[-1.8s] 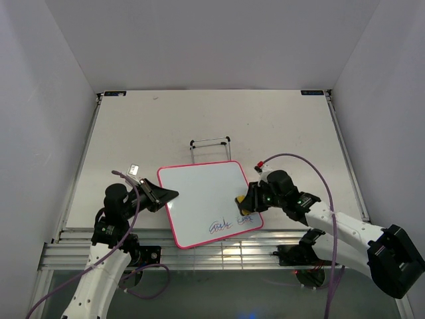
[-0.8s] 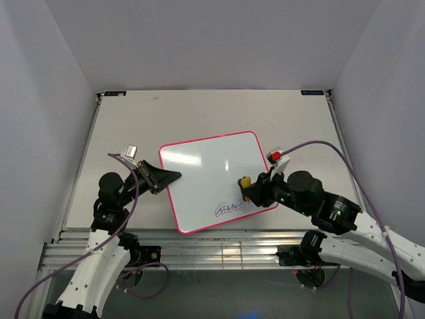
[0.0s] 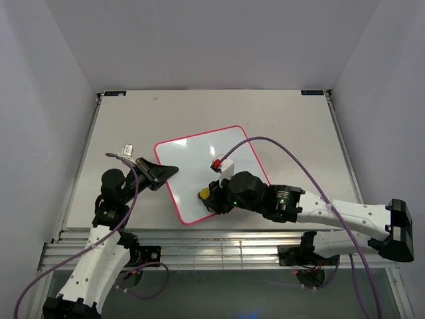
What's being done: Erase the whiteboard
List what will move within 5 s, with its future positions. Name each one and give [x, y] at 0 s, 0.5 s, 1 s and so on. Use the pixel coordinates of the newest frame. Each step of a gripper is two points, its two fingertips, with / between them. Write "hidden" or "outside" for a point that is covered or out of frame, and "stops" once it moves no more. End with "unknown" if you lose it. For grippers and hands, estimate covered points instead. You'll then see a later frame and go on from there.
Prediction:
yellow and black eraser: [208, 199] [226, 182] [219, 189] [209, 195] [244, 184] [228, 191] [251, 183] [247, 183] [239, 182] [232, 186] [201, 193]
robot's right gripper: [205, 201]/[210, 196] [223, 182]/[229, 180] [216, 190]/[222, 187] [201, 197]/[207, 193] [246, 183]/[253, 181] [222, 194]/[227, 191] [250, 183]/[255, 182] [242, 185]/[247, 183] [237, 183]/[242, 181] [244, 181]/[249, 180] [186, 201]/[190, 196]

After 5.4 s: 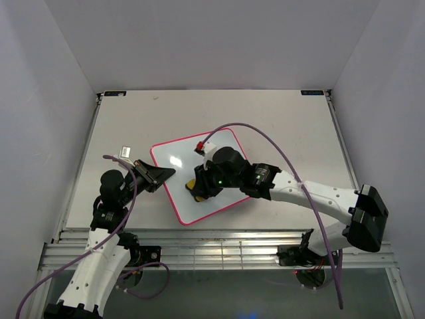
pink-framed whiteboard: [206, 173] [208, 174] [211, 172] [206, 164] [210, 163] [210, 163] [221, 149] [211, 137] [210, 133] stops
yellow and black eraser: [195, 190] [258, 164] [283, 164] [292, 173] [291, 177] stops
robot's left gripper: [174, 170]/[174, 169] [175, 170]/[175, 170] [177, 169]/[177, 169] [175, 158]/[175, 158] [178, 159]/[178, 159] [178, 159]/[179, 159] [186, 143]/[186, 143] [176, 131]/[176, 131] [177, 125]/[177, 125] [176, 121]/[176, 121] [175, 122]/[175, 122]
robot's right gripper: [193, 191]/[198, 187] [256, 164]/[261, 164] [282, 162]/[288, 163] [289, 172]/[296, 174] [288, 175]/[298, 178] [284, 163]/[305, 168] [280, 162]/[300, 161] [277, 167]/[296, 164] stops

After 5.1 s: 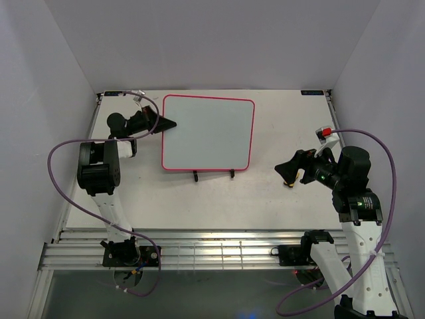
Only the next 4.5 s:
robot's left gripper: [175, 122]/[175, 122] [175, 125]/[175, 125] [172, 134]/[172, 134] [166, 139]/[169, 140] [161, 141]/[166, 142] [126, 135]/[134, 131] [99, 117]/[119, 108] [109, 155]/[135, 154] [110, 169]/[137, 169] [115, 167]/[140, 168]
robot's right gripper: [276, 166]/[294, 161] [276, 166]/[294, 161] [276, 167]/[294, 161] [276, 168]/[294, 161] [276, 168]/[294, 161] [283, 166]/[303, 163] [291, 162]/[314, 161] [295, 158]/[320, 157] [296, 170]/[321, 168] [296, 169]/[320, 168]

